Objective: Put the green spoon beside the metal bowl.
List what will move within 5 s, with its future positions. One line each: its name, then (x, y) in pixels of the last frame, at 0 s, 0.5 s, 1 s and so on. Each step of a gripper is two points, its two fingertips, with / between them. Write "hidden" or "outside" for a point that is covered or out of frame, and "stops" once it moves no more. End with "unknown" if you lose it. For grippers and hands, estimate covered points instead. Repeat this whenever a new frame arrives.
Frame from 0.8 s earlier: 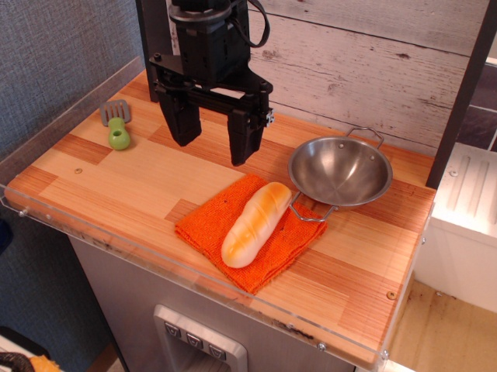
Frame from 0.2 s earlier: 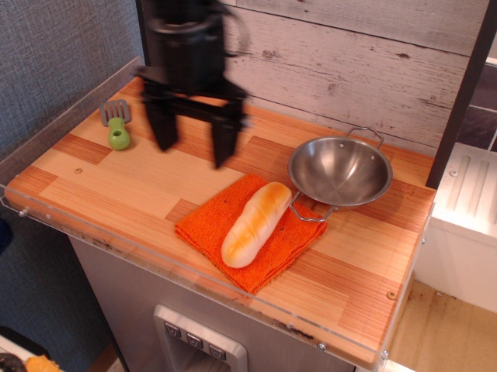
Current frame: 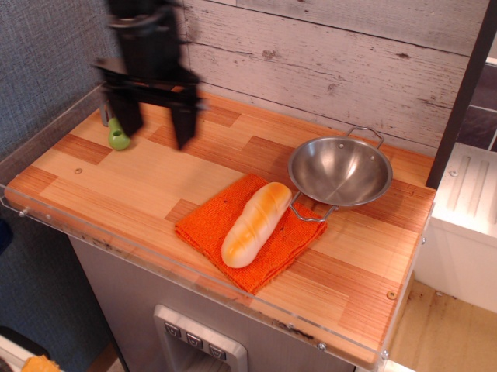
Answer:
green-handled spoon with grey slotted head: (116, 124) (116, 124) (116, 124) (116, 124) (113, 124) hidden hidden hidden (261, 133) (257, 132) (252, 139)
black robot gripper: (131, 136)/(182, 149) (83, 127)/(128, 140) (105, 125)/(148, 136) (93, 146)/(136, 156) (95, 153)/(124, 159) (99, 154)/(121, 158) (118, 137)/(142, 142) (199, 130)/(221, 139) (229, 155)/(249, 166) (228, 163)/(247, 174) (213, 156)/(238, 173)

